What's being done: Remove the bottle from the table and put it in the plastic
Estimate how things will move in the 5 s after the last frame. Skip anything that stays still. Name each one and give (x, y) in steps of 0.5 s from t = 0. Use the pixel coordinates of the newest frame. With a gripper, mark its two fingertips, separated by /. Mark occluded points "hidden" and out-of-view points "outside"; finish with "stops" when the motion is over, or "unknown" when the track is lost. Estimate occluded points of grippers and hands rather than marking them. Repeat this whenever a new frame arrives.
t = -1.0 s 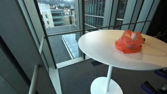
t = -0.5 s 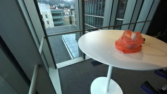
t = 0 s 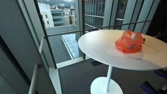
yellow bottle with dark cap: (140, 39) (140, 39) (140, 39) (140, 39) (140, 39) (140, 39) (140, 39) (140, 39) (140, 39) (140, 39) (139, 35)
gripper: outside outside/(164, 2) (166, 12)/(155, 13) (163, 17)/(152, 18) (162, 18)/(151, 19) (154, 26)/(144, 28) (148, 32)/(140, 33) (145, 34)/(137, 35) (142, 36)/(134, 37) (141, 39)/(136, 39) (140, 36)/(135, 36)

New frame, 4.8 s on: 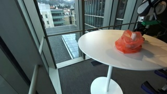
yellow bottle with dark cap: (140, 38) (138, 30) (141, 24) (143, 22) (143, 23) (141, 26) (137, 30) (135, 35) (133, 39) (133, 40) (132, 42)
gripper: (140, 38)/(136, 38) (139, 31)/(134, 31) (143, 24)/(137, 25) (146, 22)/(139, 23) (147, 22)/(140, 23) (143, 25)/(136, 26) (139, 30)/(133, 31) (138, 35)/(131, 36) (135, 39)/(129, 40) (135, 40)/(127, 41) (137, 37)/(127, 39)

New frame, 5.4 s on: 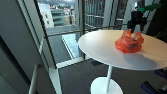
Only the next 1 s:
gripper: (142, 31)/(132, 33) (145, 23)/(137, 25) (146, 14)/(139, 16)

